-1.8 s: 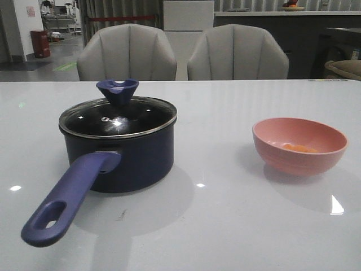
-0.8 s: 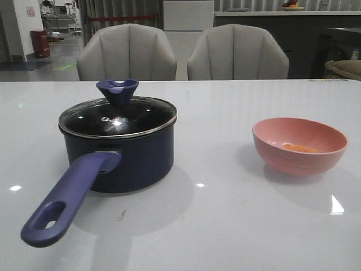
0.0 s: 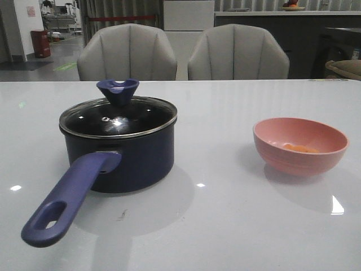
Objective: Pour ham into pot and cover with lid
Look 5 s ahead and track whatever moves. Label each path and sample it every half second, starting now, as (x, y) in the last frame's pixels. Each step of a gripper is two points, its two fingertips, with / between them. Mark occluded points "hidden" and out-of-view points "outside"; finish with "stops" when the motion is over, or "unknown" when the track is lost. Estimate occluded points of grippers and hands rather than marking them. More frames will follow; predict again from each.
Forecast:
left gripper: outside outside outside outside outside (60, 47)/(123, 47) (84, 64)/(145, 66) (88, 88)/(146, 92) (93, 96)/(144, 99) (95, 97)/(144, 99) (95, 89)/(144, 91)

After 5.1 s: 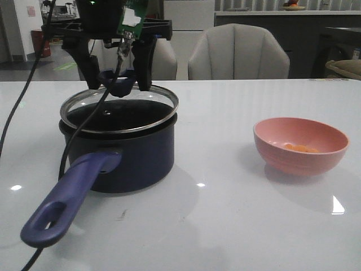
glass lid with blue knob: (120, 106) (70, 92) (20, 78) (3, 121) (2, 149) (3, 158) stops

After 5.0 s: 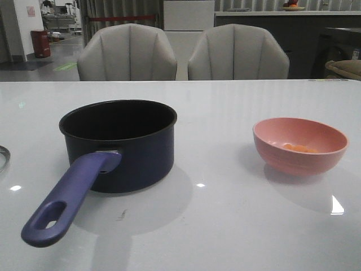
pink bowl: (300, 146) (300, 146) (297, 145) (264, 119) (187, 55) (134, 63) (116, 32) (109, 23) (108, 20) (107, 23) (130, 30)
orange ham slices: (300, 150) (300, 150) (297, 150) (265, 125) (188, 62) (138, 74) (120, 57) (116, 53) (117, 56) hidden hidden
right gripper: outside (352, 85)/(360, 87) (337, 118)/(350, 121) (295, 116)/(311, 118) (219, 49)/(236, 47) (167, 55)/(182, 53) (134, 18)/(151, 20) (126, 19)/(141, 23) (127, 33)/(140, 38) (127, 45)/(139, 49) (150, 53)/(163, 56)

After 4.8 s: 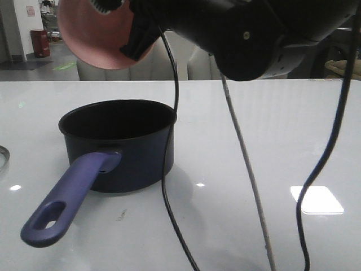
pink bowl: (107, 25) (164, 37) (220, 50) (277, 62) (303, 129) (296, 145) stops
right gripper: (127, 53)/(139, 56) (185, 52)/(199, 54) (243, 52)/(260, 52) (301, 51)/(320, 50) (331, 121)/(350, 119) (318, 134)/(338, 135) (325, 55)/(347, 56) (329, 5)/(353, 5) outside outside outside

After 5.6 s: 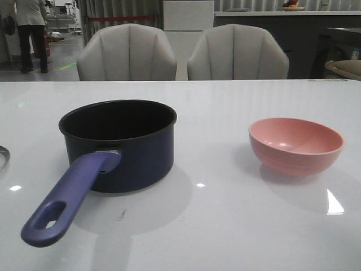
glass lid with blue knob: (3, 158) (3, 158) (3, 158) (3, 158) (3, 158) (3, 158) (3, 156) (2, 152) (6, 141) (46, 125) (86, 109)

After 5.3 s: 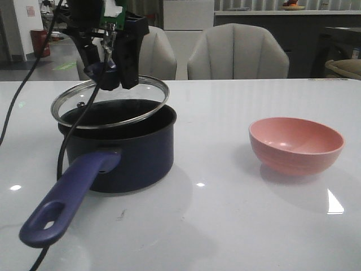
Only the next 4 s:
glass lid with blue knob: (109, 99) (115, 109) (116, 113) stops
left gripper: (95, 77)/(130, 86) (102, 87)/(136, 95) (104, 90)/(140, 99) (96, 73)/(134, 82) (67, 15)/(112, 23) outside outside outside outside

